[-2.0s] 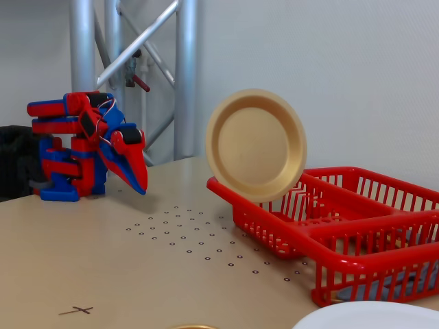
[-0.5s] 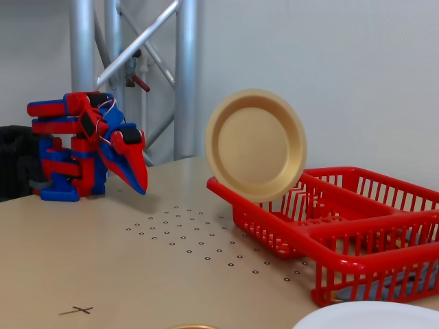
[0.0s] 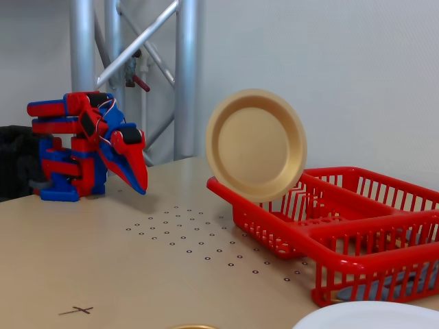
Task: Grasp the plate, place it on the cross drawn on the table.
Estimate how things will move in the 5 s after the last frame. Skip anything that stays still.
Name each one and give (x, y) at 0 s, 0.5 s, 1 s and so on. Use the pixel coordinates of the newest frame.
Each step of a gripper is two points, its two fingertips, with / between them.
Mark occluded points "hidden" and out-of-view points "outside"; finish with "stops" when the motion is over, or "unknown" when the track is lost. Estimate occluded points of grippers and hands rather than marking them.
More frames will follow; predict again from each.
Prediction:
gold plate: (256, 145) (256, 145) (256, 145) (256, 145) (256, 145) (256, 145) (256, 145) (258, 146) (259, 149) (259, 153) (228, 131)
gripper: (146, 193)/(146, 193) (153, 193)/(158, 190) (166, 170)/(168, 169) (166, 151)/(187, 141) (184, 150)/(203, 141) (197, 150)/(216, 142) (210, 150)/(229, 141) (224, 150)/(240, 142) (230, 150)/(234, 148) (232, 147)/(233, 146) (223, 132)/(223, 132)

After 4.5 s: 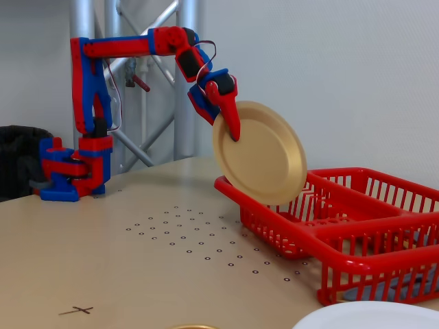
gold plate: (259, 153) (228, 131) (197, 110) (169, 119) (146, 174) (123, 229) (93, 269) (104, 305) (123, 311) stops
gripper: (232, 147)/(233, 146) (223, 132)/(223, 132) (190, 104)/(190, 103) (137, 97)/(138, 97) (107, 179)/(108, 179) (95, 215)/(96, 215) (43, 259)/(46, 258) (50, 310)/(60, 308) (52, 297)/(79, 290) (76, 250)/(96, 243) (187, 178)/(187, 178)

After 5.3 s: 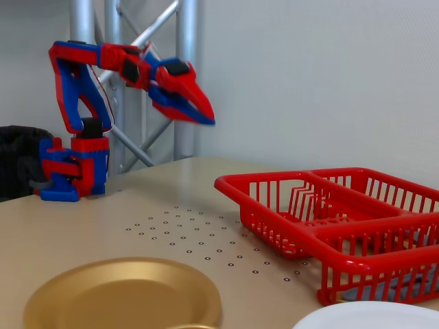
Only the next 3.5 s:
gripper: (212, 125)/(212, 125) (175, 147)/(175, 147) (153, 187)/(154, 187) (151, 192)/(151, 192) stops

